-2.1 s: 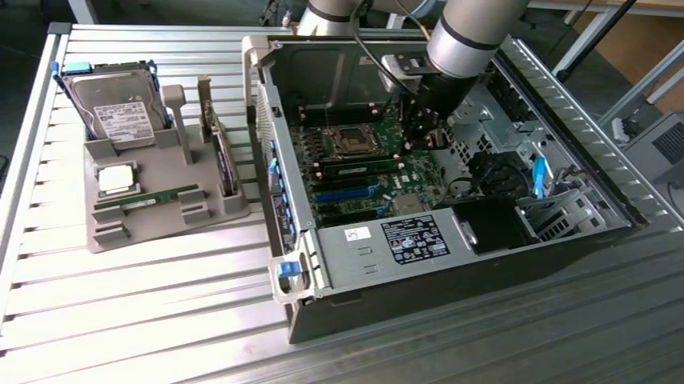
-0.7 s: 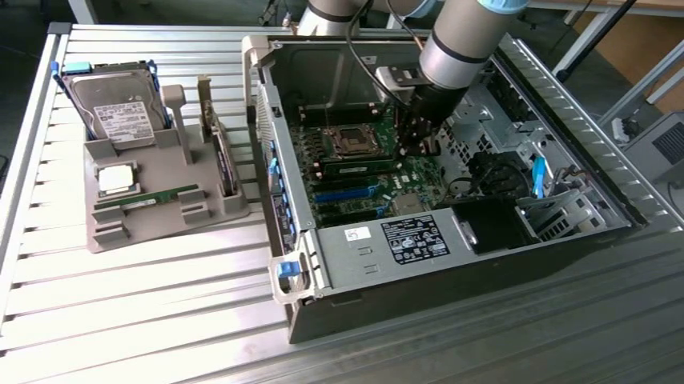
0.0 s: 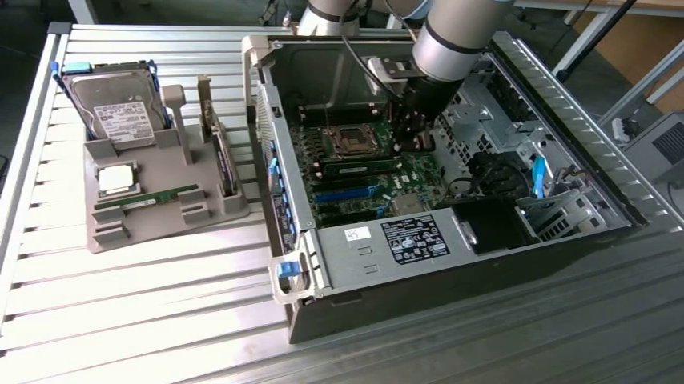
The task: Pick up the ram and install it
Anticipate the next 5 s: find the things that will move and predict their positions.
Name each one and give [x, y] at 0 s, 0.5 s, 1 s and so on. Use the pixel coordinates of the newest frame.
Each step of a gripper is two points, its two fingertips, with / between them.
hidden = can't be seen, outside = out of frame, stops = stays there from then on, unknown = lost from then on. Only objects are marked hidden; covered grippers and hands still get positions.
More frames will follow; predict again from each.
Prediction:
black robot gripper: [392, 153]/[400, 150] [368, 155]/[376, 152] [346, 157]/[354, 155] [337, 161]/[344, 159] [333, 164]/[341, 162] [332, 166]/[339, 164] [338, 166]/[345, 164] [348, 163]/[356, 161] [359, 161]/[367, 159] [370, 158]/[377, 156] [380, 155]/[388, 153]

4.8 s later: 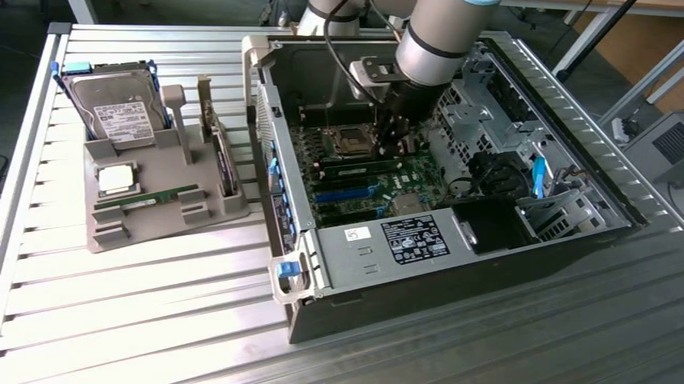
black robot gripper: [376, 157]/[384, 155] [387, 152]/[394, 150] [398, 146]/[406, 144] [407, 138]/[415, 136] stops

